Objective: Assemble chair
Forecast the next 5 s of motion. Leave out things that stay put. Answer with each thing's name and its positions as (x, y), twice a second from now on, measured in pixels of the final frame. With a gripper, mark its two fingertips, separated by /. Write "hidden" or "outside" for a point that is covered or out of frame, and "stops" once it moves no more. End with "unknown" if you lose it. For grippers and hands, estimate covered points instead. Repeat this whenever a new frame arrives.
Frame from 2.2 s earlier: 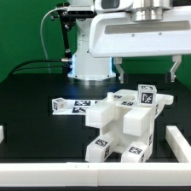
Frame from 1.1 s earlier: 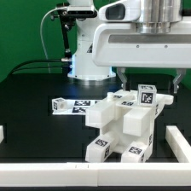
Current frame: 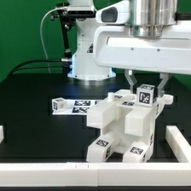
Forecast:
white chair assembly: (127, 123) (128, 124) (130, 124) (133, 125) (133, 126) (133, 126) (134, 126) (135, 126) (136, 126) stops
white cube nut with tags: (146, 95) (147, 95) (151, 96) (154, 96) (155, 96) (155, 96) (156, 96) (156, 96) (158, 97) (159, 97) (159, 97)
gripper: (140, 94)/(155, 96) (141, 94)/(154, 97) (146, 93)/(155, 97) (151, 93)/(155, 97) (144, 91)/(170, 98) (140, 93)/(176, 96) (147, 94)/(169, 96) (150, 93)/(163, 96) (155, 94)/(163, 98) (148, 92)/(175, 99) (144, 94)/(179, 98)

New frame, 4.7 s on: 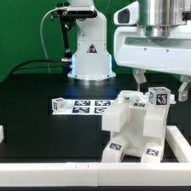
white chair assembly: (137, 125) (137, 125) (137, 125) (138, 126) (142, 126) (145, 125) (145, 125) (143, 125) stops
white cube nut with tags: (159, 97) (159, 97) (158, 97) (159, 97) (164, 98) (167, 96) (165, 96) (163, 97) stops
gripper: (147, 93)/(178, 99) (138, 96)/(175, 98) (145, 96)/(168, 97) (148, 96)/(163, 99) (152, 97)/(159, 101) (156, 96)/(162, 102) (152, 95)/(168, 104) (151, 104)/(167, 114) (151, 98)/(170, 108) (151, 94)/(183, 101) (149, 93)/(187, 95)

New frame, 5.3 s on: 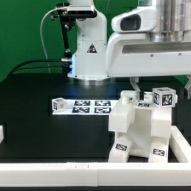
white chair assembly: (142, 126) (142, 126) (146, 126) (145, 126) (143, 126) (143, 126) (143, 126) (143, 126) (143, 126) (141, 126) (139, 126)
white cube nut with tags: (164, 98) (164, 98) (168, 98) (166, 98) (164, 98) (164, 98) (164, 98) (164, 98) (164, 98) (162, 98) (160, 98)
gripper: (146, 100)/(182, 99) (153, 101)/(183, 100) (160, 101)/(175, 100) (159, 100)/(175, 102) (163, 100)/(174, 103) (165, 100)/(172, 104) (161, 97)/(177, 108) (154, 94)/(183, 101) (144, 102)/(181, 103) (149, 104)/(171, 104) (153, 103)/(168, 105)

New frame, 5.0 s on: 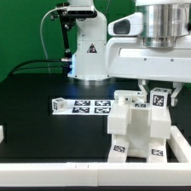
white chair assembly: (139, 126) (142, 126) (145, 125) (148, 124) stops
white cube nut with tags: (160, 98) (162, 98) (167, 98) (170, 98) stops
gripper: (153, 103)/(168, 105) (159, 102)/(167, 106) (164, 102)/(168, 106) (172, 103)/(169, 106) (172, 103)/(169, 106) (173, 102)/(167, 109) (171, 95)/(166, 103) (163, 88)/(159, 94) (136, 91)/(143, 96) (127, 87)/(137, 90) (87, 88)/(94, 91)

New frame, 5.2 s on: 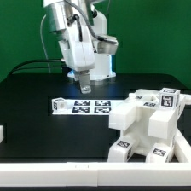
white cube nut with tags: (59, 105) (59, 105) (59, 105) (59, 105) (59, 105) (59, 105) (60, 105) (62, 105) (62, 106) (63, 106) (58, 113)
gripper: (85, 90)/(90, 94) (71, 94)/(85, 97) (63, 96)/(78, 98) (54, 94)/(66, 100) (52, 95)/(64, 101) (51, 101)/(62, 109) (53, 103)/(64, 111) (56, 105)/(61, 109) (55, 107)/(62, 109) (55, 108)/(65, 108) (52, 117)/(63, 114)

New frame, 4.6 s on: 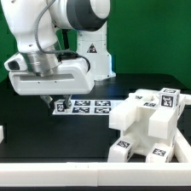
white cube nut with tags: (62, 106) (57, 114) (46, 115) (42, 115) (37, 115) (36, 115) stops
gripper: (54, 108)/(65, 108) (50, 117)/(61, 114) (44, 118)/(54, 113) (44, 119)/(50, 114) (39, 118)/(40, 112) (36, 119)/(41, 108) (28, 116)/(47, 106) (18, 115)/(46, 111) (21, 115)/(49, 114) (28, 112)/(56, 111) (24, 112)/(52, 109)

